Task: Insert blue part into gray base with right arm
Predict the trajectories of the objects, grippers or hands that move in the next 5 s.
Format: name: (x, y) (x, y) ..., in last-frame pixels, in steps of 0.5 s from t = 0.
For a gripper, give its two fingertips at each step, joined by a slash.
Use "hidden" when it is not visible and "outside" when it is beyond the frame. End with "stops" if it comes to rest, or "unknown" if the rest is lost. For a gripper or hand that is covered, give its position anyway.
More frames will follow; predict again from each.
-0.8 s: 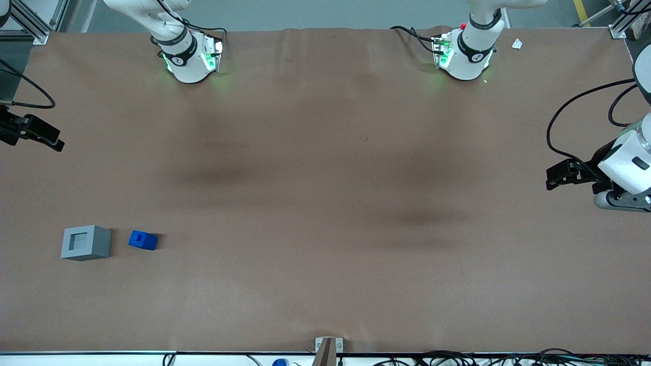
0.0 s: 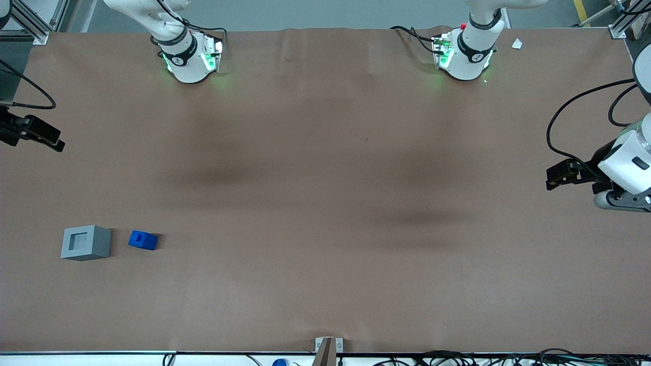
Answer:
blue block: (143, 240) (143, 240) (143, 240) (143, 240) (143, 240) (143, 240) (143, 240) (143, 241) (115, 237) (91, 237) (72, 238)
gripper: (21, 143)/(62, 148) (46, 172)/(84, 176) (71, 203)/(105, 208) (95, 226)/(124, 231) (114, 233)/(141, 239) (121, 236)/(147, 242) (129, 238)/(148, 242) (132, 240)/(145, 243) (104, 237)/(120, 237) (65, 237)/(82, 236) (57, 240)/(74, 239)

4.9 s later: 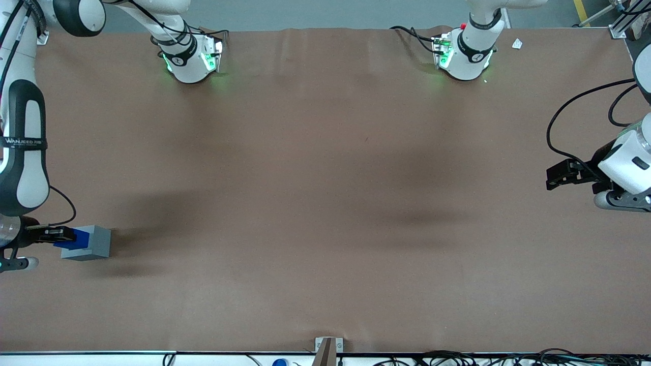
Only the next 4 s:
gripper: (58, 240)/(75, 238) (58, 240)/(75, 239) (55, 239)/(72, 238) (56, 240)/(72, 239) (56, 242)/(76, 241) (32, 237)/(63, 235) (6, 188)/(43, 189) (35, 136)/(74, 139) (41, 138)/(81, 142)

